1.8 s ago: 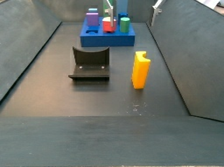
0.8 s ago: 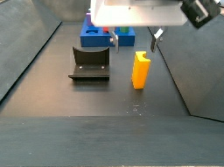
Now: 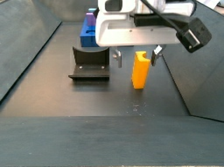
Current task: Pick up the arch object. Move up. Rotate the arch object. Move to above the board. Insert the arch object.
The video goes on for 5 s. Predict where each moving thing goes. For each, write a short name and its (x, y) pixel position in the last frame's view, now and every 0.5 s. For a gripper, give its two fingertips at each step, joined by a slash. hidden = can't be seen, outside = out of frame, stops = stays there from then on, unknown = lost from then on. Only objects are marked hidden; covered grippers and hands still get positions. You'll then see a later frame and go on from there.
yellow arch block: (141, 70) (141, 70) (141, 69) (142, 66) (145, 55) (148, 43) (155, 25) (159, 11) (163, 1) stops
gripper: (122, 65)/(150, 64) (123, 73)/(151, 71) (132, 72)/(144, 71) (133, 69)/(145, 68) (135, 59)/(147, 58) (138, 47)/(151, 46) (144, 28)/(157, 27) (149, 10)/(163, 9) outside outside/(167, 0) outside/(167, 1)

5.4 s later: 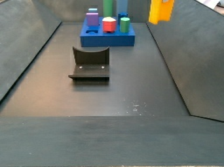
yellow arch block: (163, 1) (163, 2) (162, 3) (159, 18) (155, 32) (152, 45) (148, 57) stops
gripper: outside/(165, 1) outside/(163, 2) outside/(161, 4) (154, 17)/(157, 22) (151, 31)/(154, 37) (149, 41)/(152, 47) (146, 45)/(151, 57) (148, 33)/(154, 45) (147, 28)/(159, 39) (143, 29)/(163, 39) (140, 30)/(166, 37)

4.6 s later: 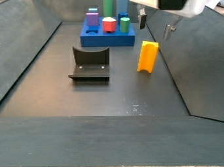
yellow arch block: (148, 57) (148, 57) (148, 57) (148, 57) (148, 57) (151, 56) (155, 56) (165, 43) (175, 30) (185, 17) (184, 1)
gripper: (142, 29)/(164, 38) (140, 30)/(166, 37) (139, 32)/(167, 35) (139, 35)/(166, 35) (138, 45)/(164, 44) (137, 53)/(162, 53) (148, 54)/(159, 54) (158, 44)/(170, 43) (166, 31)/(180, 30) (174, 16)/(189, 15) outside

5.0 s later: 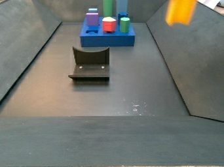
yellow arch block: (184, 1) hidden hidden hidden hidden hidden (108, 0) (104, 0) (100, 0) (97, 2) (96, 5)
gripper: outside outside outside outside outside outside outside outside outside outside (92, 2)/(101, 2)

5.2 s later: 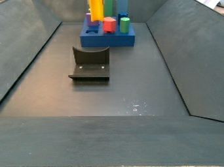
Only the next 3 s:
yellow arch block: (96, 7) (94, 6) (92, 6) (90, 6) (91, 8) (91, 12) (90, 16)
gripper: (91, 3)/(101, 3) (90, 3)/(99, 3) (86, 2)/(96, 2) (85, 3)/(94, 3) (86, 5)/(95, 5) (85, 9)/(94, 8) (83, 13)/(92, 13)

